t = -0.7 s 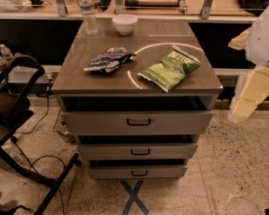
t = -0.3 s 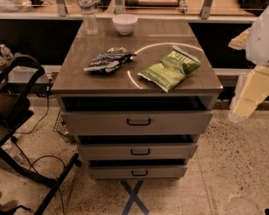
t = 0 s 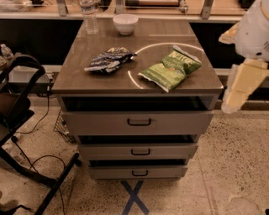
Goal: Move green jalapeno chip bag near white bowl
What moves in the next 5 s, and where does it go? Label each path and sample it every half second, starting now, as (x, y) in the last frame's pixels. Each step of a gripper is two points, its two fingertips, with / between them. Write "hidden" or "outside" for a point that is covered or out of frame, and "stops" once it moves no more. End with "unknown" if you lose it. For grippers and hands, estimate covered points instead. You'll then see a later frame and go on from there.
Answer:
green jalapeno chip bag: (171, 69) (171, 69) (171, 69) (171, 69) (171, 69) (171, 70) (171, 71) (173, 74) (174, 75) (175, 69) (177, 51)
robot gripper with yellow fingers: (227, 110)/(220, 40) (209, 92)/(193, 29) (198, 82)/(178, 23) (190, 76)/(169, 22) (185, 70)/(161, 24) (184, 76)/(159, 40) (187, 89)/(163, 60) (186, 86)/(168, 67) (185, 84)/(173, 71) (184, 75)/(175, 66) (182, 53)/(177, 45)

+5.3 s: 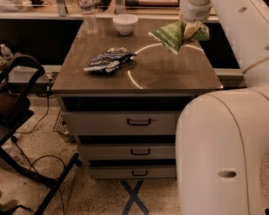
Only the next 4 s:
green jalapeno chip bag: (180, 34) (189, 15) (187, 8) (180, 8) (173, 8) (163, 9) (160, 9) (156, 14) (145, 27)
robot gripper with yellow fingers: (185, 38)/(182, 30) (192, 20)/(189, 14) (190, 14)/(188, 8) (182, 14)/(181, 8) (175, 13)/(174, 8) (165, 15)/(165, 9) (162, 16)/(162, 10) (160, 20)/(161, 9) (153, 31)/(158, 8)

